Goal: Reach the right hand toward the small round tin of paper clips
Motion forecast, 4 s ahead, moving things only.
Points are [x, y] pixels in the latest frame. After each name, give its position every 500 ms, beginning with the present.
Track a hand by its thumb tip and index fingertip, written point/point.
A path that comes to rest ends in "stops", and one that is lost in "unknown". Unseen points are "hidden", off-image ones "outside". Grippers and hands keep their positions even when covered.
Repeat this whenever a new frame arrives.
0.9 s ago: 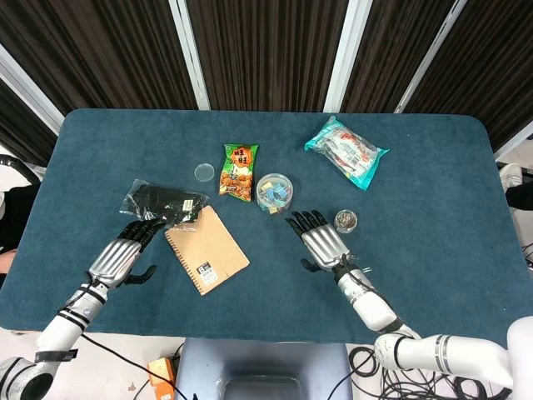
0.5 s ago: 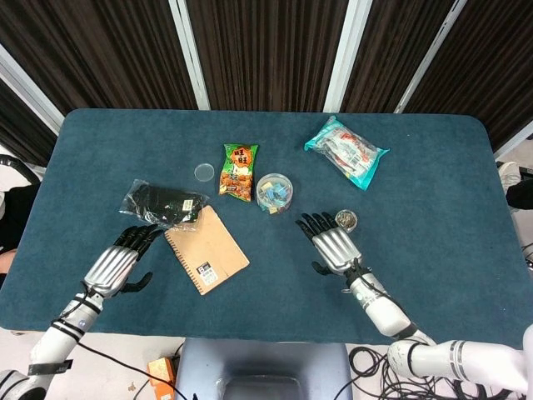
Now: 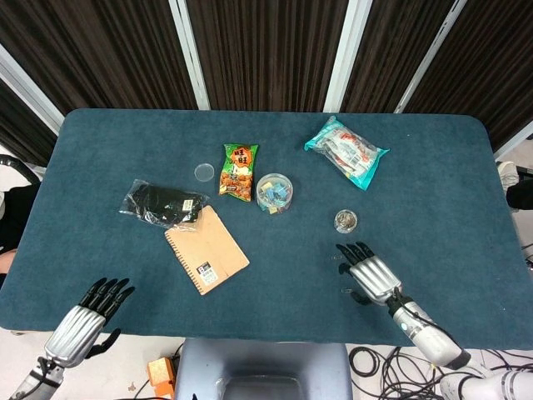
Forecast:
left robot hand: [119, 330]/[134, 288] [124, 346]/[141, 306] [124, 345]/[141, 305] [122, 346]/[138, 306] [119, 347]/[136, 306] [118, 346]/[135, 305] [119, 342]/[136, 301] [119, 339]/[135, 299] [117, 338]/[133, 298]
right robot hand: [351, 293]/[341, 272] [360, 300]/[351, 284] [351, 295]/[346, 287] [349, 293]/[346, 288] [348, 293]/[345, 287] [348, 283]/[345, 277] [351, 244]/[349, 236] [352, 220]/[351, 210] [351, 218]/[350, 208]

